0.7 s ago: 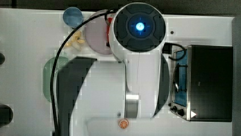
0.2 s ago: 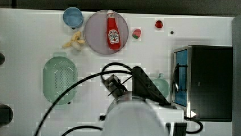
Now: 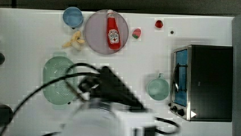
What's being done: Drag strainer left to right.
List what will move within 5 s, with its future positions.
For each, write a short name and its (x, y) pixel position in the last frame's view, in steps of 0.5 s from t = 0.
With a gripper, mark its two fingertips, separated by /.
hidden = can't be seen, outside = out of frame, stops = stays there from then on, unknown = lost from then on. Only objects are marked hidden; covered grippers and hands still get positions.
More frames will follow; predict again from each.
green oval strainer: (60, 80) (60, 80) (60, 80) (60, 80) (60, 80) (61, 81) (66, 81) (79, 80) (94, 79) (109, 78) (120, 79)
gripper: (118, 105)/(95, 81) (58, 105)/(42, 90) (41, 109)/(34, 91) (47, 95)/(46, 78) (60, 94)/(60, 78) (63, 95)/(64, 79) (77, 96)/(78, 81) (88, 89)/(90, 74) (106, 88)/(107, 72) (119, 88)/(119, 73) (129, 88)/(130, 73)

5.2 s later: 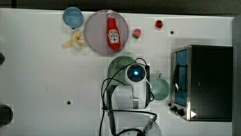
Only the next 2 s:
gripper: (133, 89)/(134, 74) (136, 89)/(136, 74) (133, 87)/(128, 70) (135, 96)/(122, 73) (138, 123)/(120, 96)

